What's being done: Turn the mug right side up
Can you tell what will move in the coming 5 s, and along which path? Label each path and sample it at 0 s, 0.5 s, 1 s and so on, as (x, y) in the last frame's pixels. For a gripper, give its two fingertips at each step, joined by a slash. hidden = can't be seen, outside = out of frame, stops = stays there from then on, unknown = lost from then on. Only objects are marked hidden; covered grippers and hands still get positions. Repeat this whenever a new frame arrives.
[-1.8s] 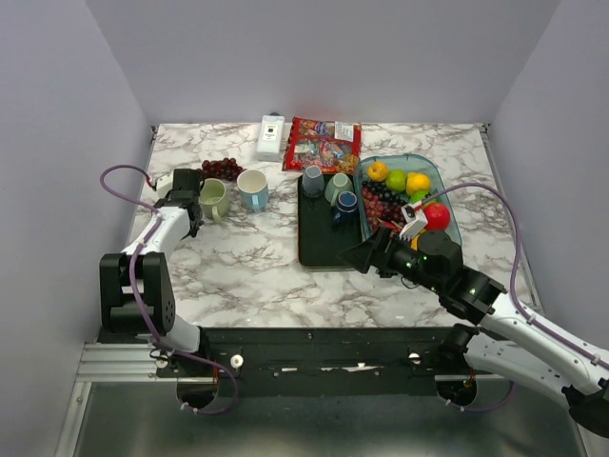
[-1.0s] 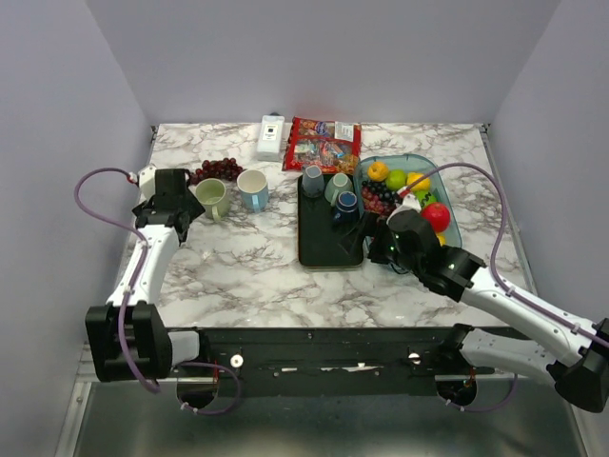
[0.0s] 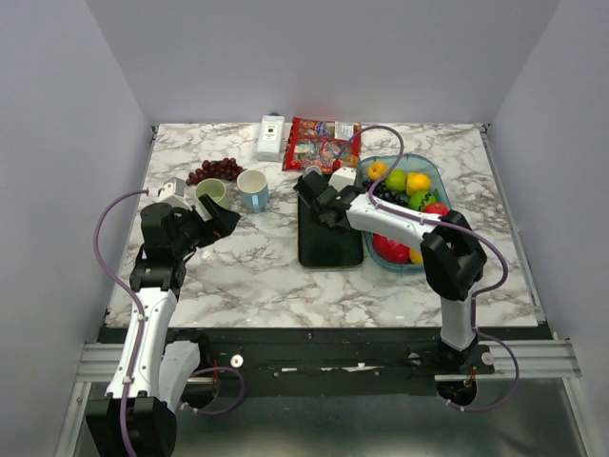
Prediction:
dark blue mug: hidden hidden hidden hidden (331, 207) (318, 202) (318, 205) (320, 198) (316, 203) (300, 204) (280, 205)
robot's left gripper: (215, 223)/(238, 214) (217, 223)/(240, 214) (218, 224)/(240, 215) (218, 224)/(241, 215) (240, 216)/(258, 215) (285, 222)/(289, 244) (297, 213)/(297, 232) (304, 210)/(306, 218) (298, 209)/(304, 220) (309, 214)/(309, 214) (291, 204)/(291, 204)
robot's right gripper: (319, 217)/(337, 222) (333, 220)/(347, 224) (342, 220)/(343, 220) (346, 230)/(346, 230) (328, 226)/(328, 226) (321, 219)/(321, 219) (320, 225)/(320, 225) (319, 221)/(319, 221) (317, 224)/(317, 224) (315, 225)/(315, 225) (308, 233)/(325, 233)

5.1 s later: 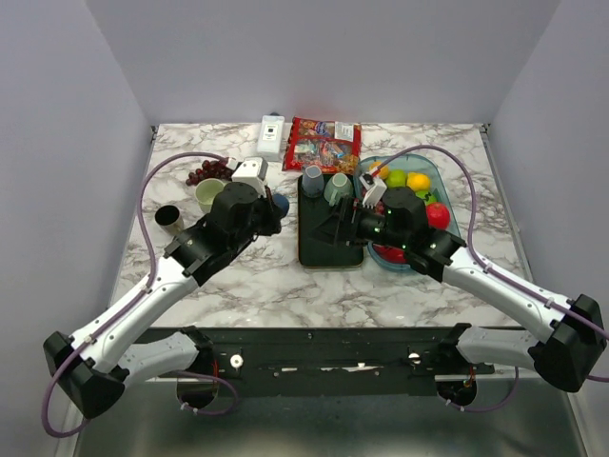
dark blue mug: (276, 206) hidden (265, 221) (265, 221) (265, 221) (265, 221) (265, 221) (265, 221) (265, 221) hidden hidden
robot's left gripper: (282, 210)/(282, 210) (267, 235)/(267, 235) (274, 225)/(274, 225) (268, 218)/(283, 219) (251, 195)/(276, 196) (230, 213)/(263, 217) (225, 209)/(258, 212) (225, 208)/(258, 211) (231, 209)/(263, 213) (263, 208)/(287, 216) (320, 227)/(327, 246)
robot's right gripper: (310, 234)/(329, 234) (316, 244)/(338, 244) (325, 248)/(348, 249) (329, 247)/(353, 249) (321, 206)/(349, 210) (327, 203)/(344, 205) (332, 195)/(348, 197) (340, 196)/(340, 196) (347, 203)/(347, 203) (345, 198)/(345, 198) (338, 199)/(338, 199)

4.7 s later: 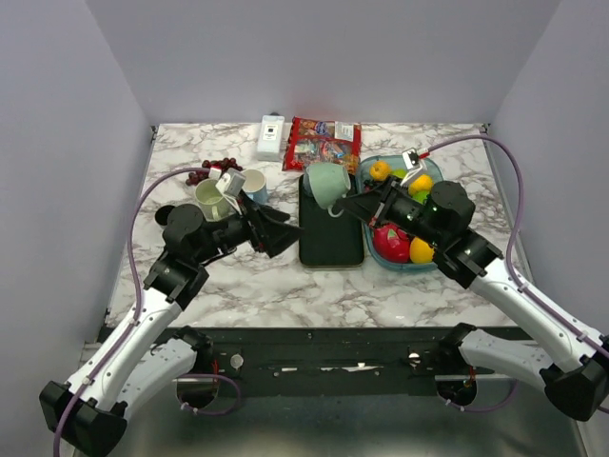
mint green mug: (328, 186) (330, 179) (332, 178) (335, 177) (338, 175) (322, 172) (240, 175) (220, 217) (225, 224) (230, 231) (230, 232)
robot's left gripper: (291, 216)/(306, 229) (330, 224)/(337, 243) (329, 202)/(341, 212) (332, 199)/(340, 204) (335, 201)/(337, 202) (315, 196)/(317, 196) (243, 197)/(246, 197) (221, 234)/(223, 233) (233, 245)/(235, 244) (224, 246)/(242, 236) (213, 223)/(238, 212)
robot's right gripper: (340, 200)/(340, 200) (338, 197)/(338, 197) (338, 200)/(338, 200) (340, 198)/(340, 198) (340, 200)/(340, 200) (334, 211)/(340, 211) (335, 216)/(346, 220) (335, 225)/(347, 230) (329, 228)/(343, 234) (322, 220)/(338, 228) (307, 159)/(327, 164)

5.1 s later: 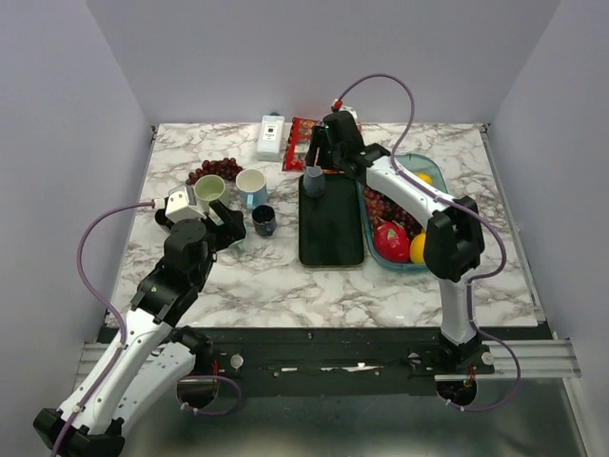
grey patterned mug: (313, 181) (313, 181) (313, 181) (321, 194) (338, 218) (339, 220) (339, 220) (339, 220) (345, 226) (350, 236) (354, 245)
robot's left gripper: (213, 222)/(240, 212) (223, 223)/(252, 216) (223, 224)/(252, 217) (225, 226)/(253, 220) (227, 228)/(255, 222) stops
robot's right gripper: (307, 159)/(328, 162) (308, 166)/(330, 161) (304, 175)/(321, 170) (316, 187)/(330, 181) (332, 225)/(349, 209) (323, 204)/(345, 190) (330, 188)/(330, 188) (325, 203)/(325, 202) (324, 215)/(325, 214) (332, 239)/(333, 238) (341, 257)/(343, 255)

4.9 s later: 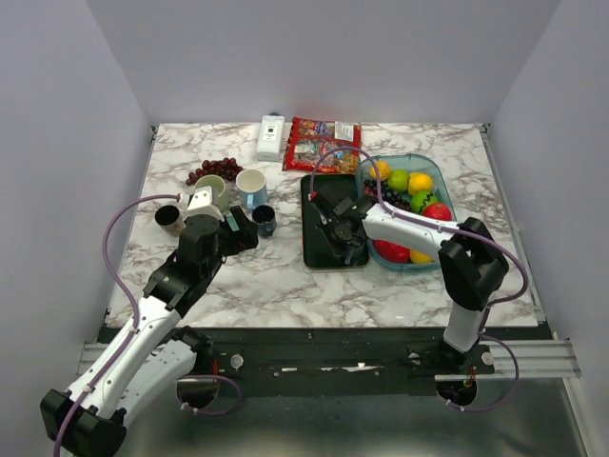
grey patterned mug: (354, 245) (355, 247) (355, 247) (355, 247) (354, 245) (350, 242) (335, 227) (306, 197) (284, 190) stops
robot's left gripper: (227, 230)/(256, 225) (229, 230)/(257, 225) (229, 230)/(257, 225) (229, 230)/(257, 225) (229, 230)/(257, 224) (229, 230)/(257, 224) (235, 229)/(263, 225) (272, 227)/(291, 229) (289, 212)/(295, 218) (289, 204)/(291, 205) (287, 204)/(287, 204)
robot's right gripper: (339, 254)/(341, 253) (343, 253)/(357, 249) (349, 250)/(363, 247) (356, 249)/(359, 248) (352, 245)/(362, 243) (354, 243)/(357, 243) (346, 238)/(348, 238) (316, 200)/(318, 200) (296, 197)/(297, 198) (295, 201)/(296, 201) (294, 208)/(294, 208)

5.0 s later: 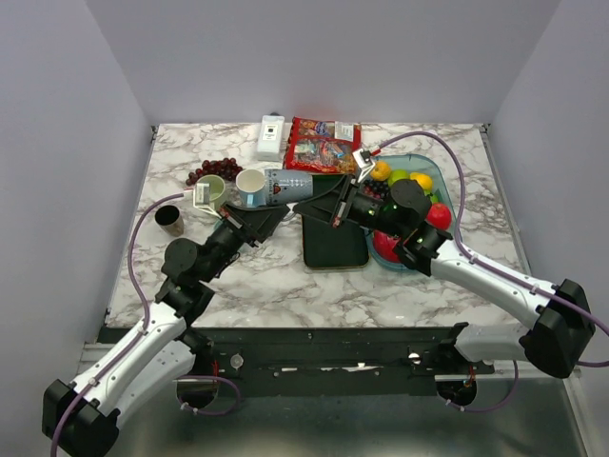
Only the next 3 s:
grey patterned mug: (287, 188) (226, 193) (193, 228) (185, 243) (189, 245) hidden (190, 246)
robot's left gripper: (287, 205)/(287, 205) (237, 209)/(237, 209) (202, 245)/(202, 245) (196, 256)/(196, 256) (197, 255)/(197, 255) (189, 254)/(215, 233) (177, 238)/(209, 222)
robot's right gripper: (294, 209)/(295, 209) (308, 226)/(321, 226) (314, 238)/(330, 238) (323, 244)/(340, 243) (325, 244)/(342, 244) (327, 245)/(347, 245) (367, 235)/(394, 238)

